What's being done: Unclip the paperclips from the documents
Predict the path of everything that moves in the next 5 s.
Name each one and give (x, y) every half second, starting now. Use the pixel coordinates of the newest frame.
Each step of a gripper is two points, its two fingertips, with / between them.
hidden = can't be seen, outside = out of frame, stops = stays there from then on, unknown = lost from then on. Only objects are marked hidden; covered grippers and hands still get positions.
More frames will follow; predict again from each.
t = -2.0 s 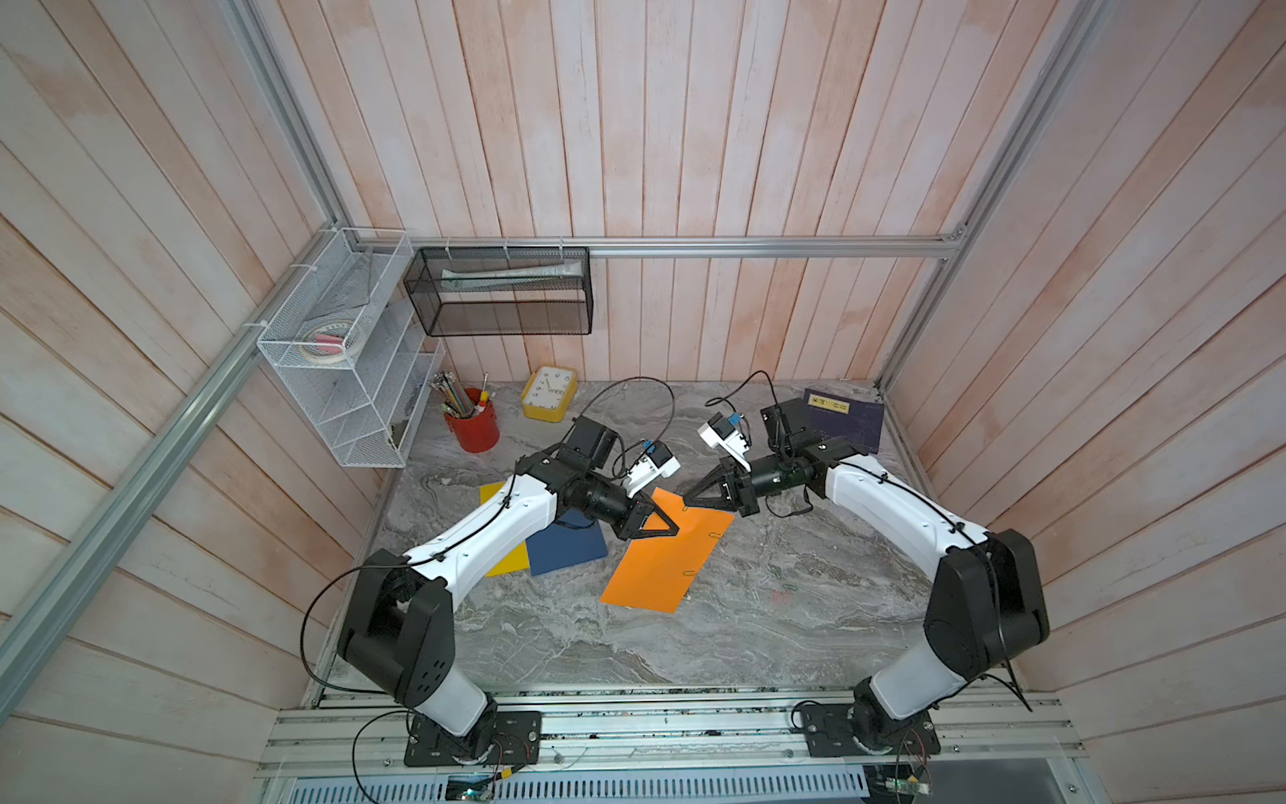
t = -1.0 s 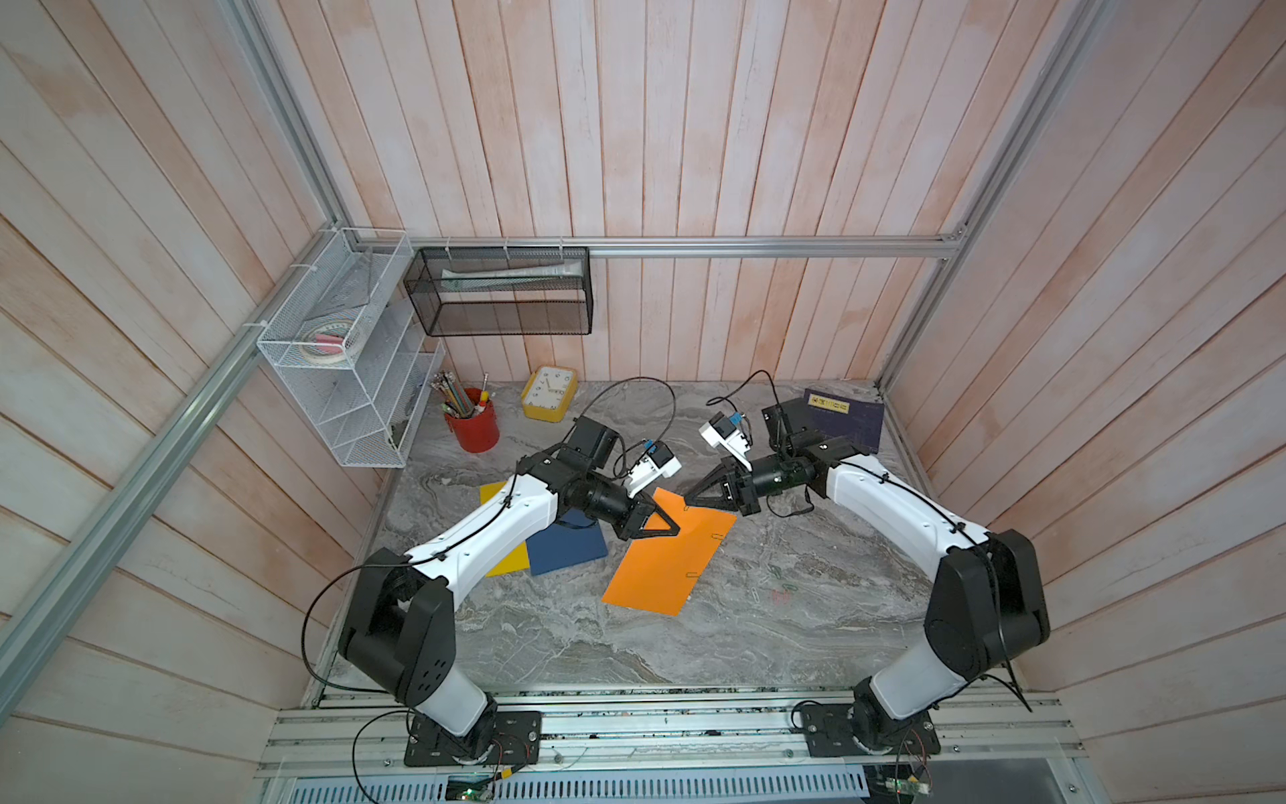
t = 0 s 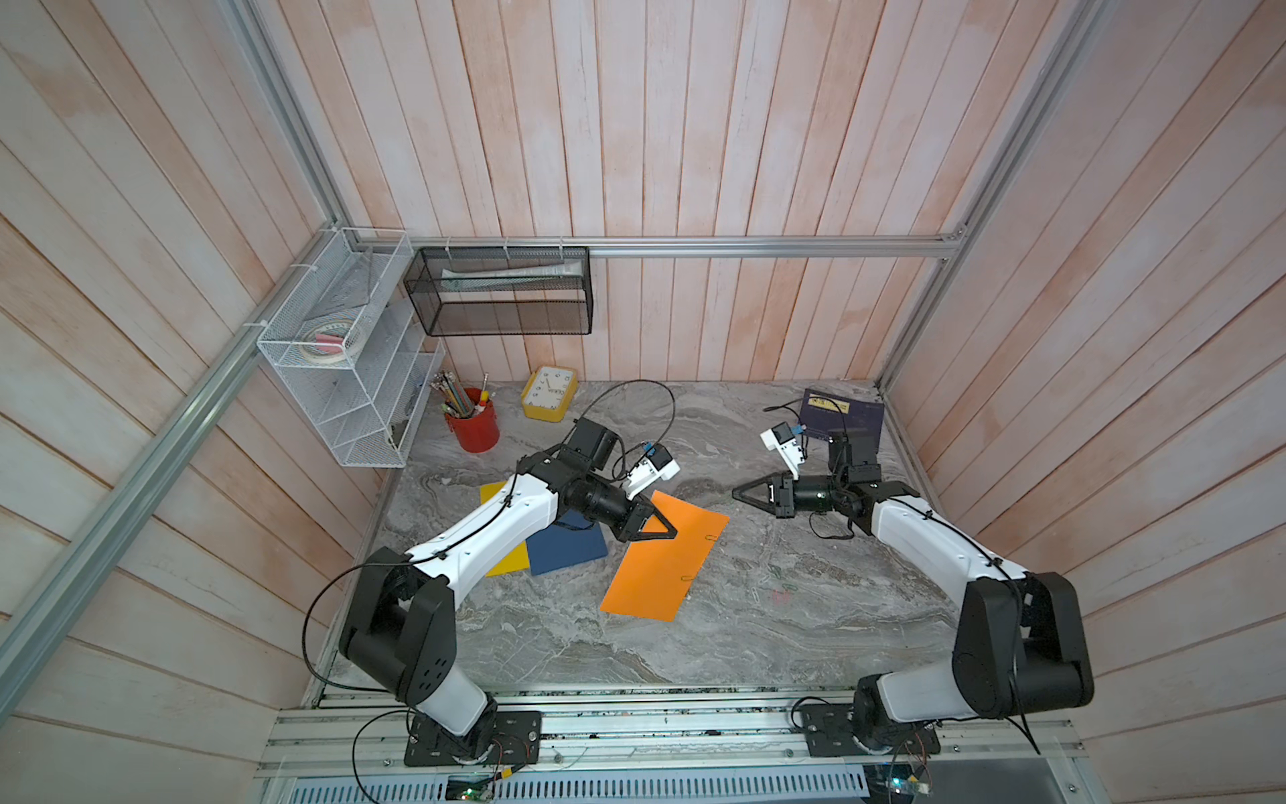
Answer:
orange paper sheet: (665, 557) (667, 547) (667, 543) (667, 539) (671, 534) (679, 526) (688, 518) (690, 515) (687, 515) stops
robot's left gripper: (674, 535)/(675, 535) (676, 524)/(677, 524) (676, 521)/(676, 521) (675, 518)/(676, 518) (674, 511)/(674, 511) (687, 494)/(687, 494) (691, 487)/(691, 487) (687, 487)/(689, 490) (690, 490)/(690, 491) (688, 495)/(688, 496) (686, 500)/(686, 501)
robot's right gripper: (733, 494)/(733, 494) (746, 544)/(746, 544) (753, 558)/(753, 559) (755, 560)/(763, 563) (754, 542)/(766, 545) (721, 517)/(729, 506) (712, 518)/(711, 512) (710, 517)/(710, 516) (708, 516)/(707, 513) (725, 506)/(723, 497) (731, 498)/(730, 493)

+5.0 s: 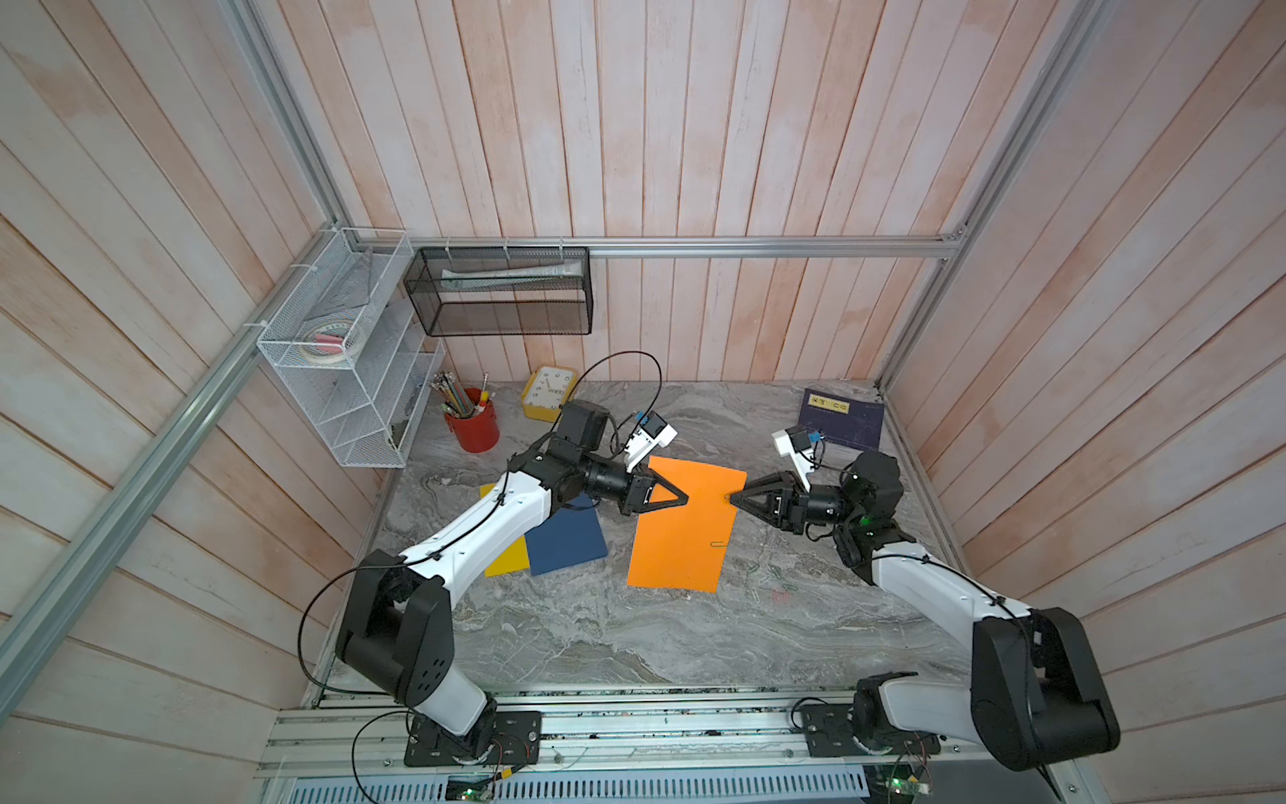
robot's right gripper: (731, 498)/(730, 493) (730, 495)/(730, 494) (729, 495)/(729, 495) (729, 495)/(729, 495) (728, 496)/(728, 495) (728, 496)/(728, 496) (730, 496)/(730, 495) (744, 492)/(744, 492) (755, 539)/(755, 539) (766, 558)/(767, 558) (763, 568)/(769, 571)

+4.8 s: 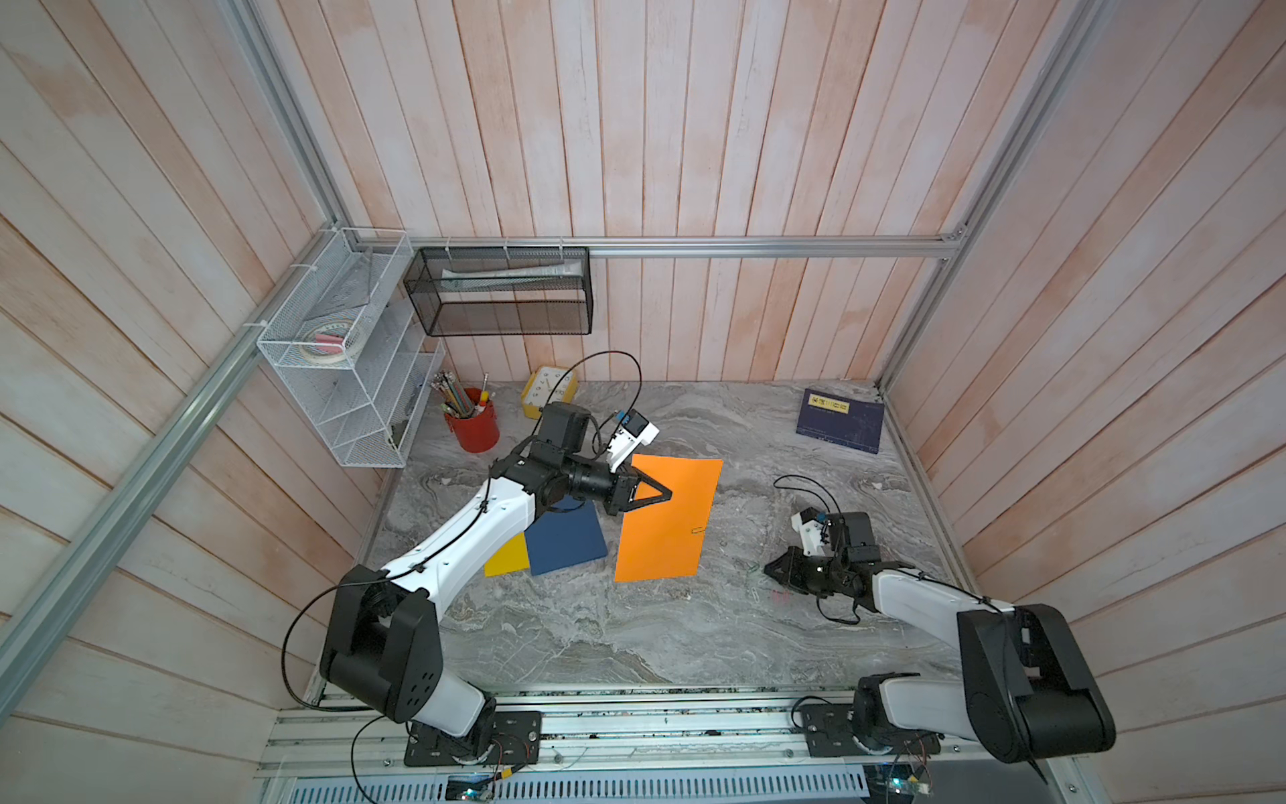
orange paper sheet: (667, 517) (667, 517) (667, 519) (676, 520) (683, 519) (685, 523) (701, 505) (703, 498) (701, 496) stops
robot's right gripper: (766, 569)/(768, 570) (766, 566)/(773, 569) (748, 528)/(761, 528) (724, 515)/(729, 504) (709, 512)/(709, 503) (710, 505)/(709, 504) (724, 492)/(724, 491) (726, 485)/(726, 484) (727, 486)/(726, 483) (726, 505)/(724, 496) (725, 516)/(724, 512)

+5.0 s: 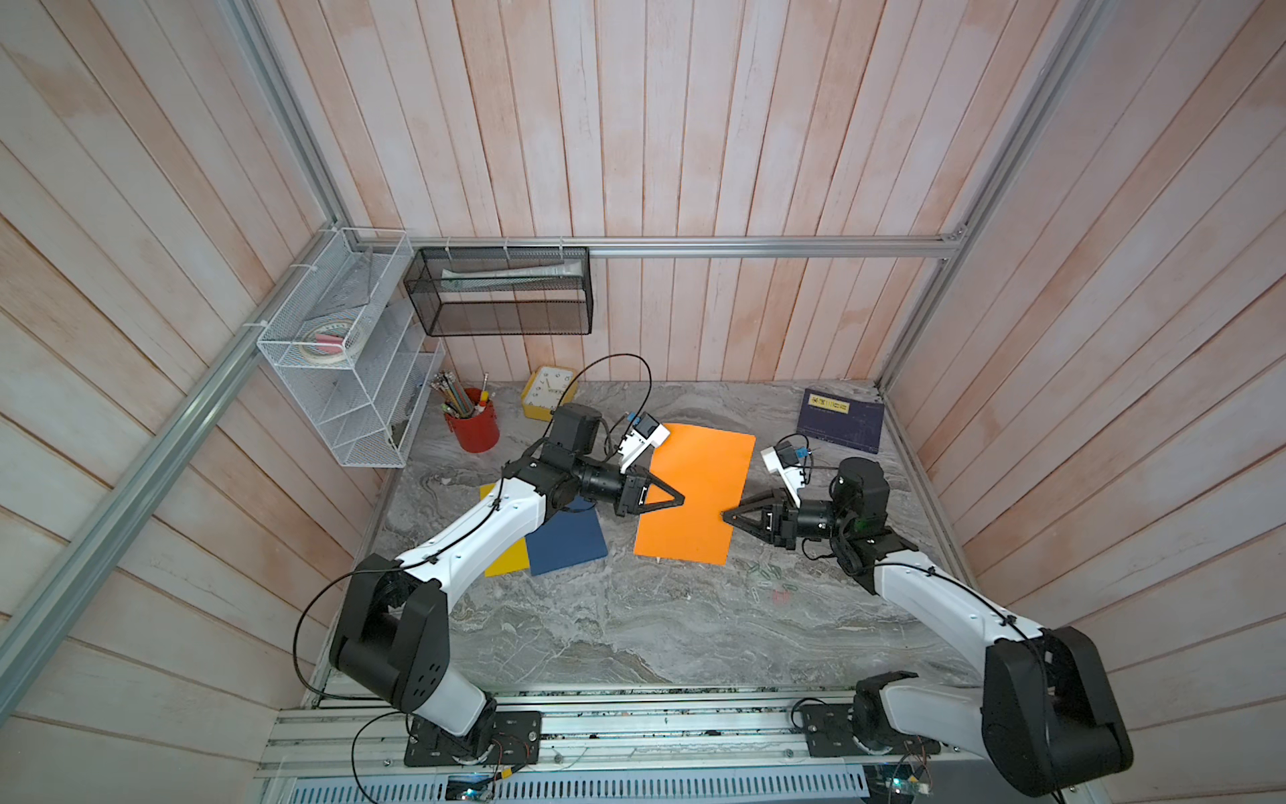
orange paper sheet: (693, 492) (693, 494) (693, 494) (693, 494) (693, 494) (690, 493) (684, 490) (681, 490) (681, 489) (674, 486) (667, 483)
robot's right gripper: (725, 515)/(724, 511) (724, 514)/(724, 514) (724, 514)/(724, 513) (724, 514)/(724, 514) (726, 514)/(726, 514) (727, 514)/(727, 513) (733, 509)/(733, 508) (743, 520)/(744, 520) (751, 561)/(752, 562) (746, 583)/(751, 584) (747, 574)/(755, 576)

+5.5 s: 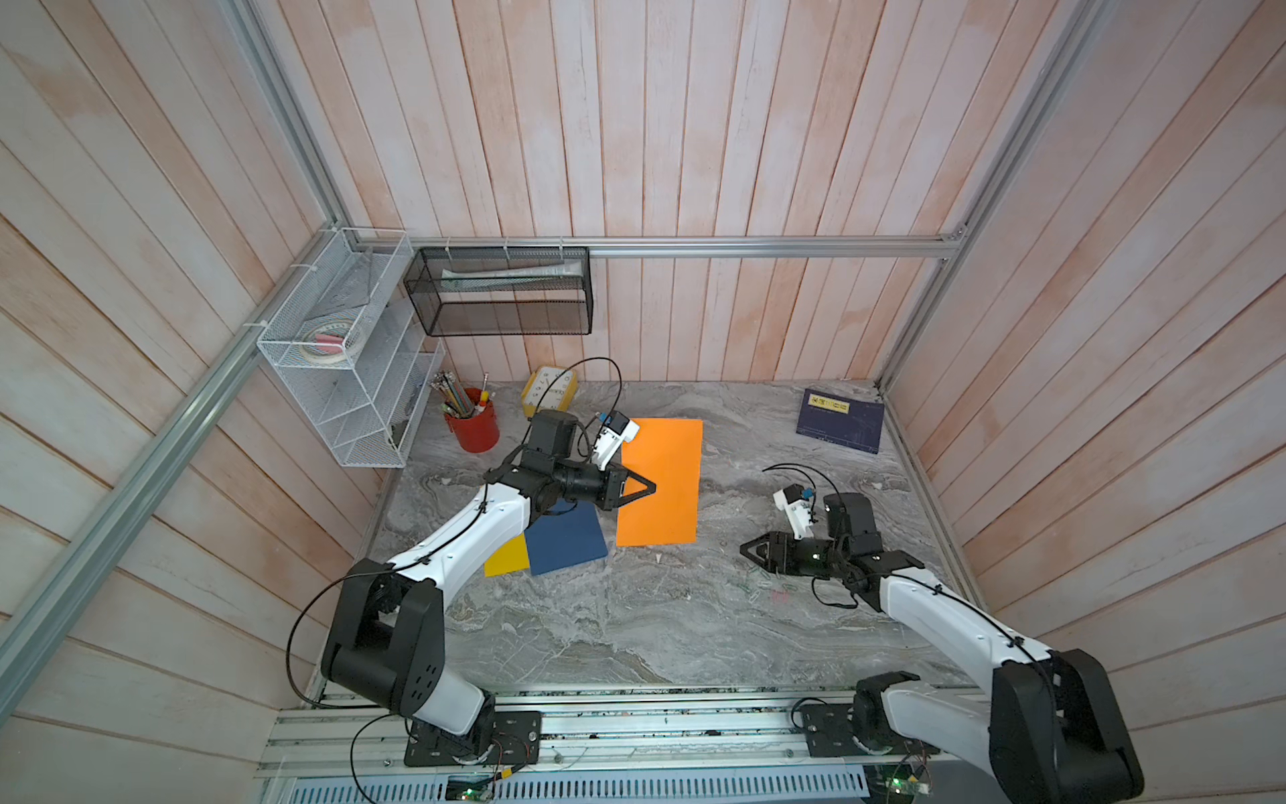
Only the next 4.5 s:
orange paper sheet: (659, 480) (642, 490) (621, 499) stops
robot's left gripper: (654, 489)/(655, 489) (638, 493)/(639, 493) (615, 501)/(615, 501) (595, 505)/(603, 504) (577, 506)/(596, 504) (554, 497)/(584, 494) (533, 475)/(576, 477) (486, 481)/(530, 478) (474, 486)/(518, 481) (467, 481)/(511, 475)
robot's right gripper: (742, 549)/(757, 551) (739, 533)/(756, 535) (739, 534)/(755, 535) (739, 534)/(755, 534) (739, 533)/(755, 534) (740, 530)/(760, 529) (770, 486)/(805, 485) (807, 484)/(853, 488) (825, 481)/(874, 488) (822, 488)/(870, 493)

